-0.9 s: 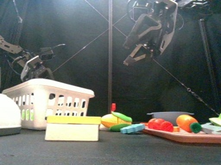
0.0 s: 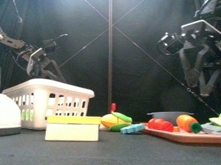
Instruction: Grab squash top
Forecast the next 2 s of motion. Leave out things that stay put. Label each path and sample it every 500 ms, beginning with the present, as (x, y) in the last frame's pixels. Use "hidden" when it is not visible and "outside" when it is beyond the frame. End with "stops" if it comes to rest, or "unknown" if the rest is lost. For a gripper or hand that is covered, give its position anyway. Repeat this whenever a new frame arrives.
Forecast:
robot's right gripper: (197, 77) outside outside outside outside

